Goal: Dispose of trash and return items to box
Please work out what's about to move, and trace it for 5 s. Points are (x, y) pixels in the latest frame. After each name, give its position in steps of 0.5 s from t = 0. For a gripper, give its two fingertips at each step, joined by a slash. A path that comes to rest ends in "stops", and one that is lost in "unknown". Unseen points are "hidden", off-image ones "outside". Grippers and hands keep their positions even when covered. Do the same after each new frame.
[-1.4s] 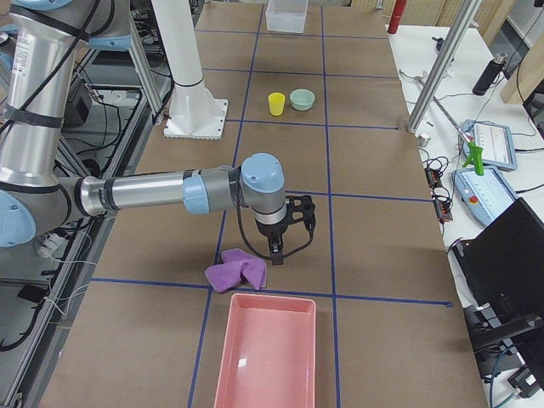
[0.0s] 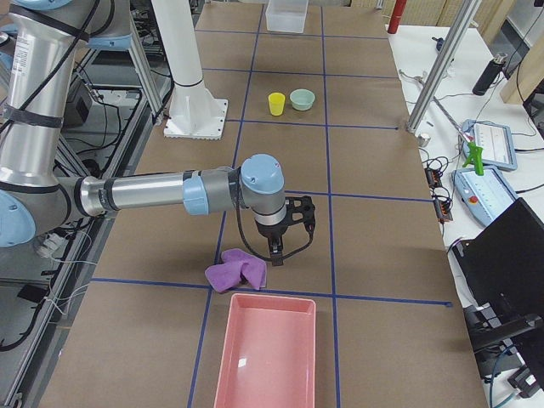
yellow cup: (276, 104) (276, 104) (276, 104) (276, 104) (276, 104) (276, 104) (276, 104) (277, 101) (288, 80) (298, 58) (302, 26)
robot's left gripper: outside outside outside (301, 32)/(304, 39) (284, 68)/(287, 78) (277, 84)/(280, 95) (276, 89)/(279, 99) (272, 95)/(274, 103) (274, 97)/(274, 98) (292, 63)/(292, 63) (303, 22)/(303, 22)

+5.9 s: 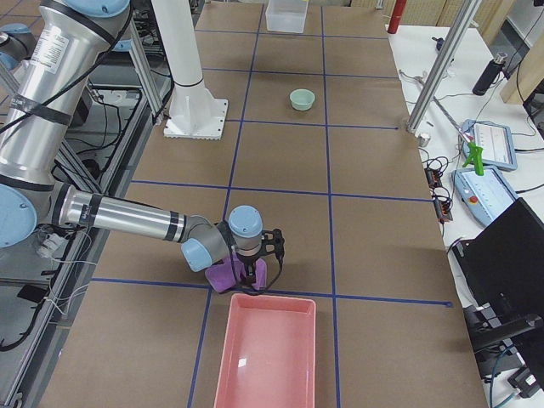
yellow cup: hidden hidden (294, 1) (292, 3) (296, 9) (300, 15) (300, 18) stops
purple cloth: (237, 270) (238, 267) (241, 263) (250, 263) (256, 282) (262, 301) (262, 318) (261, 335) (262, 351) (266, 358) (266, 358)
robot's left gripper: outside outside outside (290, 1)/(290, 1) (293, 10)/(293, 10) (299, 13)/(299, 14) (307, 14)/(306, 16) (317, 2)/(317, 6) (314, 24)/(319, 30) (303, 60)/(309, 68) (300, 81)/(306, 89)
robot's right gripper: (250, 254)/(252, 279) (247, 263)/(248, 269) (248, 248)/(248, 248) (255, 246)/(255, 247) (265, 257)/(265, 258) (269, 281)/(269, 281) (272, 307)/(272, 308) (267, 322)/(267, 323) (266, 339)/(267, 340) (276, 313)/(280, 334) (287, 255)/(290, 286)

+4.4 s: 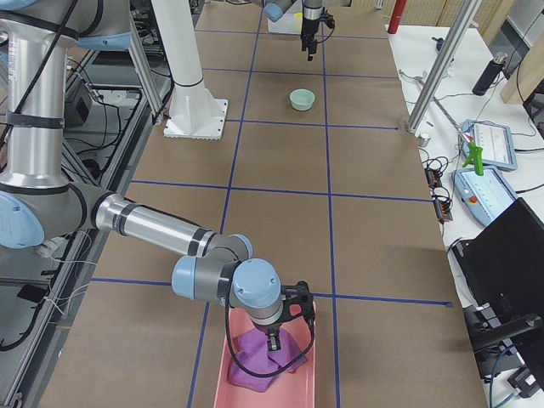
pale green bowl: (302, 99) (302, 99) (302, 99) (306, 90) (313, 72) (316, 39) (315, 16) hidden hidden hidden (287, 11)
robot's left gripper: (304, 55)/(309, 63) (301, 78)/(307, 86) (297, 89)/(303, 97) (297, 96)/(298, 97) (304, 82)/(304, 82) (317, 37)/(317, 37) outside outside (292, 1)/(292, 1) (290, 4)/(290, 4) (288, 7)/(287, 7)
robot's right gripper: (273, 323)/(275, 338) (286, 263)/(290, 295) (286, 229)/(288, 258) (285, 214)/(286, 242) (286, 207)/(287, 234) (289, 201)/(290, 227) stops

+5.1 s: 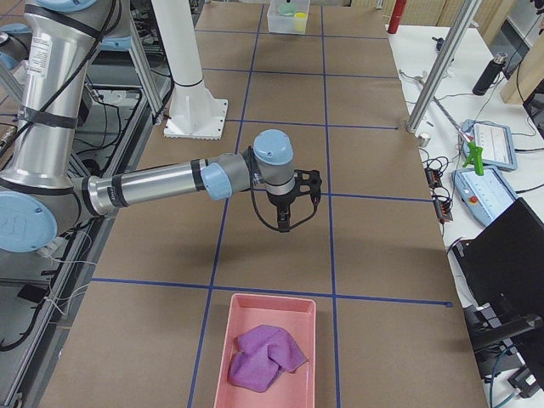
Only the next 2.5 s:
robot's left gripper: (288, 7)/(288, 7) outside/(299, 4) stops
robot's right gripper: (287, 204)/(287, 230) (286, 204)/(287, 230) (285, 205)/(285, 232) (280, 214)/(279, 240) stops

